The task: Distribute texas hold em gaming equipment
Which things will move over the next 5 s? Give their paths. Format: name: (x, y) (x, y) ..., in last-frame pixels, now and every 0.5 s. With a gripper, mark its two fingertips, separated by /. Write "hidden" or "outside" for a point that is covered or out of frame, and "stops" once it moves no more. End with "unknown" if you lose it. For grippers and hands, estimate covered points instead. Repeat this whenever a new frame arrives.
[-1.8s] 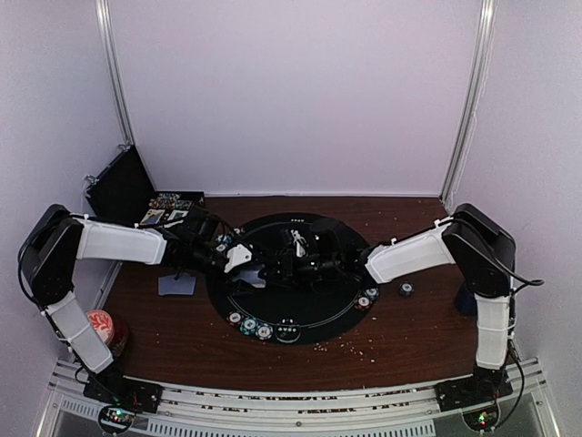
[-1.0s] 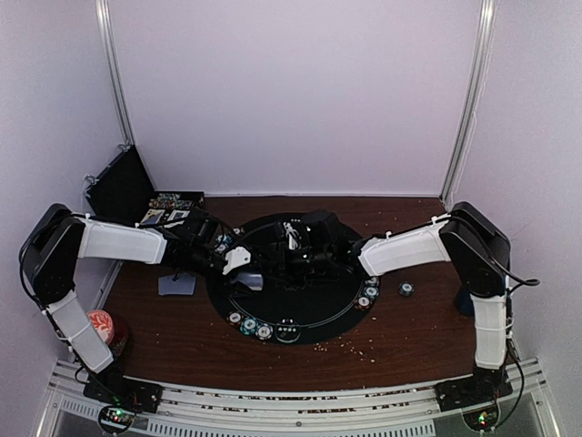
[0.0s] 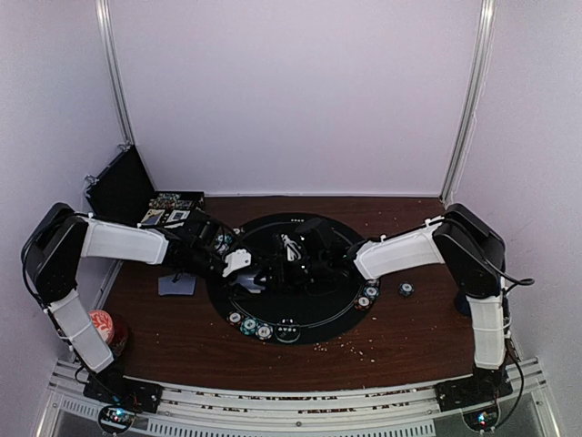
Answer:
deck of blue-backed cards: (246, 280) (246, 280) (246, 280) (245, 278) (243, 274) (242, 272) (241, 270) (241, 269) (241, 268) stops
blue-backed playing card: (250, 278) (261, 273) (272, 268) (271, 265) (260, 264) (246, 272) (231, 279) (224, 283) stops
blue-backed playing card: hidden hidden (247, 279) (246, 276) (244, 272) (243, 270) (242, 268) (242, 267) (241, 266) stops
left gripper: (250, 260)/(248, 295) (250, 260)/(249, 295) (251, 260)/(249, 295) (250, 258)/(247, 292) (247, 255)/(244, 287) (247, 253)/(243, 286) (246, 252)/(242, 284) (246, 251)/(242, 283) (245, 250)/(241, 282) stops
right gripper: (255, 278)/(255, 281) (268, 272)/(268, 276) (282, 266)/(282, 270) (282, 263)/(282, 267) (271, 262)/(271, 266) (256, 268)/(256, 272) (241, 274)/(241, 278) (234, 277)/(234, 281) (233, 275)/(234, 282) (232, 268)/(235, 281) (231, 262)/(235, 279)

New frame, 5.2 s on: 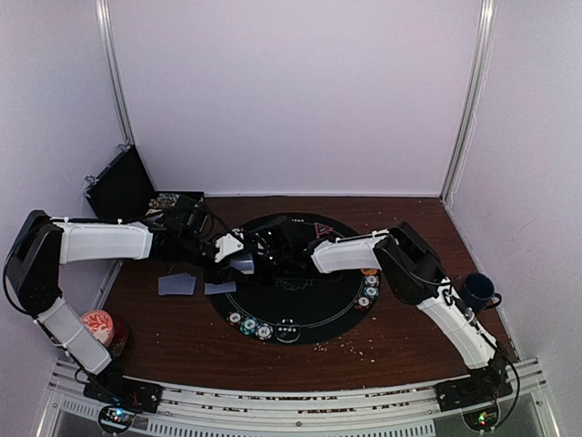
deck of blue-backed cards: (238, 263) (240, 267) (240, 270) (240, 273) (240, 276) stops
blue-backed playing card: (239, 262) (241, 265) (241, 268) (242, 272) (242, 274) stops
left gripper: (243, 246)/(239, 277) (245, 249)/(241, 280) (245, 251)/(242, 285) (245, 254)/(242, 288) (245, 256)/(243, 291) (245, 257)/(243, 291) stops
right gripper: (231, 260)/(235, 278) (248, 259)/(252, 279) (266, 254)/(267, 271) (256, 259)/(257, 272) (249, 264)/(249, 273) (249, 268)/(249, 275) (251, 268)/(252, 277) (264, 254)/(266, 274) (263, 257)/(264, 277) (259, 258)/(260, 276) (244, 269)/(244, 280)

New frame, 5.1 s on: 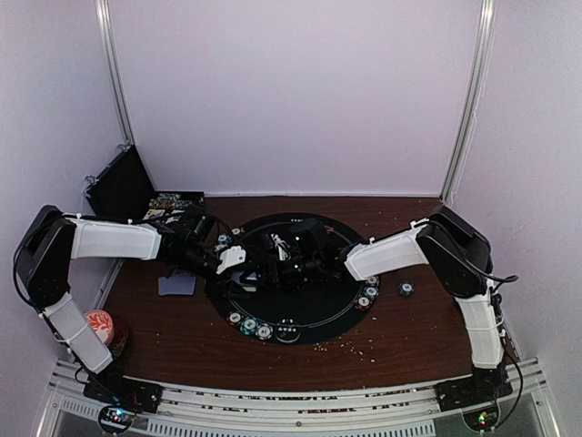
blue-backed playing card: (243, 278) (245, 277) (247, 277) (247, 277) (250, 278) (269, 272) (314, 245) (348, 243) (354, 244) stops
right gripper: (242, 270)/(242, 280) (247, 272)/(247, 279) (252, 274)/(252, 278) (256, 274)/(256, 278) (259, 272)/(259, 275) (279, 264)/(279, 267) (325, 239)/(325, 243) (357, 237)/(357, 240) (361, 237)/(361, 241) (363, 237)/(363, 240) (365, 219)/(365, 227)

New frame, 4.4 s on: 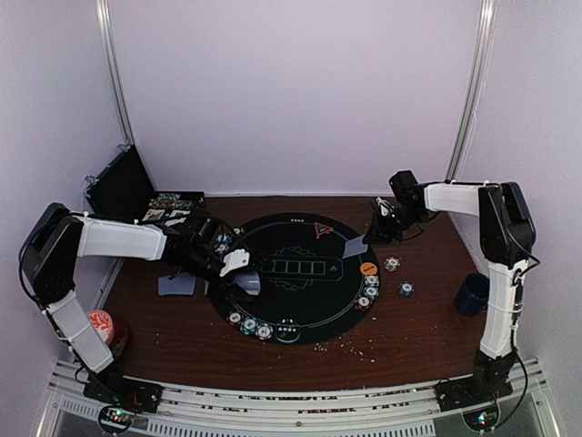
right gripper: (363, 239)/(363, 242) (365, 221)/(365, 229) (366, 203)/(366, 215) (368, 184)/(368, 201) (334, 222)/(334, 241) (275, 255)/(276, 274) (249, 266)/(249, 283) (245, 273)/(245, 284) (247, 279)/(247, 283) (256, 277)/(256, 281) (263, 277)/(263, 280)

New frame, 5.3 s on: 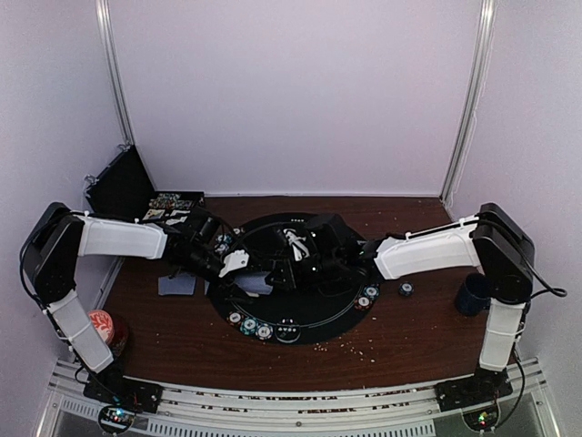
blue-backed playing card: (256, 283) (308, 269) (324, 304) (325, 316) (322, 322) stops
right gripper: (266, 279)/(266, 282) (320, 267)/(320, 271) (334, 305)/(334, 309) (332, 317)/(332, 321) (327, 321)/(327, 325) (315, 311)/(314, 323) (294, 293)/(293, 313) (264, 283)/(264, 302) (246, 278)/(246, 293) (246, 279)/(246, 287) (246, 281)/(246, 285)

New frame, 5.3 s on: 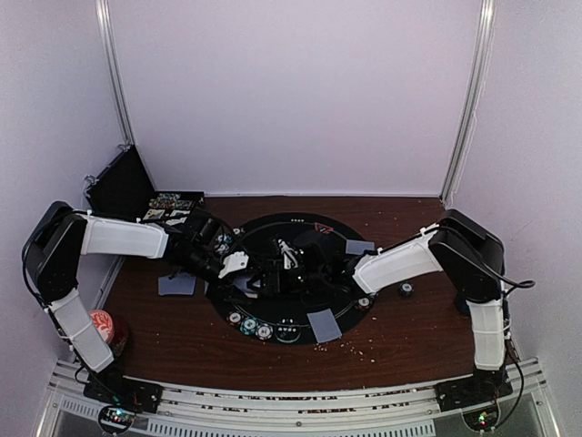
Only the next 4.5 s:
blue-backed playing card: (247, 283) (252, 282) (258, 282) (272, 264) (266, 254) (239, 256) hidden hidden hidden hidden
right gripper: (247, 282)/(247, 286) (256, 280)/(256, 284) (267, 278)/(267, 281) (281, 258)/(281, 262) (275, 248)/(275, 252) (242, 255)/(242, 258) (227, 259)/(227, 263) (226, 259)/(226, 262) (224, 257)/(224, 261) (221, 254)/(221, 260)

